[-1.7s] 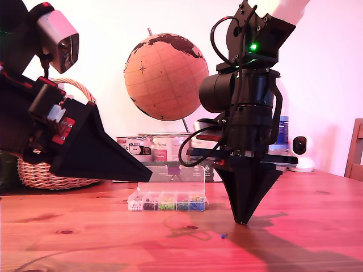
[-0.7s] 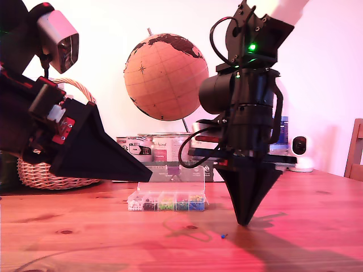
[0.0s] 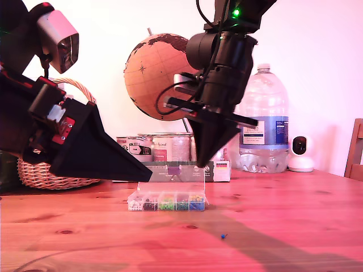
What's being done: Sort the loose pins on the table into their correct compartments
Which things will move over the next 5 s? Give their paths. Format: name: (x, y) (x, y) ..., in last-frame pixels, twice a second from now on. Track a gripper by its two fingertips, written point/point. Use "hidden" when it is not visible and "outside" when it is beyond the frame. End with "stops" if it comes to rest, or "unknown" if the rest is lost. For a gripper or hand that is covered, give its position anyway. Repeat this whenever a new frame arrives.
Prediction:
green push pin: (201, 167) (183, 171) (168, 175) (166, 178) (167, 181) hidden hidden hidden hidden hidden hidden
robot's right gripper: (199, 168)/(200, 168) (176, 157)/(176, 157) (166, 175)/(166, 176) (165, 181)/(166, 181) (167, 183)/(167, 183) (168, 181)/(171, 182) (175, 190)/(176, 190) (196, 140)/(197, 140) (218, 130)/(218, 130) (251, 164)/(251, 164) (249, 166)/(248, 166)

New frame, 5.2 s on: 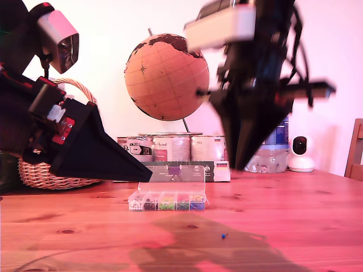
blue push pin: (224, 236) (224, 236) (224, 236) (224, 236) (224, 236) (224, 236) (224, 236) (224, 236) (221, 236) (221, 236) (214, 220)
robot's right gripper: (239, 173)/(235, 172) (224, 199)/(219, 198) (223, 221)/(218, 219) (229, 237)/(225, 235) (226, 236)/(221, 234) (226, 236)/(221, 234) (226, 238)/(222, 237) (226, 240)/(222, 239) (222, 239)/(221, 238) (223, 238)/(222, 238) (216, 224)/(216, 224)

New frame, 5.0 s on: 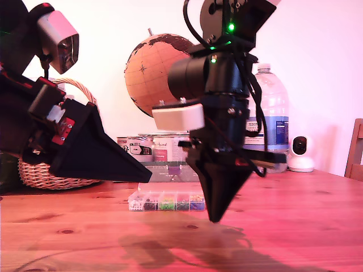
blue push pin: (214, 220) (192, 195) (200, 182) (198, 185) (197, 188) (195, 190) hidden hidden hidden hidden hidden
robot's left gripper: (149, 178)/(149, 178) (149, 178)/(149, 178) (149, 178)/(149, 178) (149, 178)/(149, 178) (149, 178)/(149, 178) (149, 178)/(149, 178) (149, 178)/(149, 178) (149, 178)/(149, 178) (148, 178)/(149, 178) (127, 145)/(127, 145) (99, 140)/(99, 140)
robot's right gripper: (216, 224)/(216, 224) (190, 197)/(190, 197) (201, 185)/(200, 185) (196, 182)/(196, 182) (196, 189)/(196, 188) (196, 193)/(196, 193) (197, 194)/(195, 192) (196, 193)/(196, 193) (190, 149)/(190, 149) (193, 78)/(193, 78) (264, 109)/(264, 109)

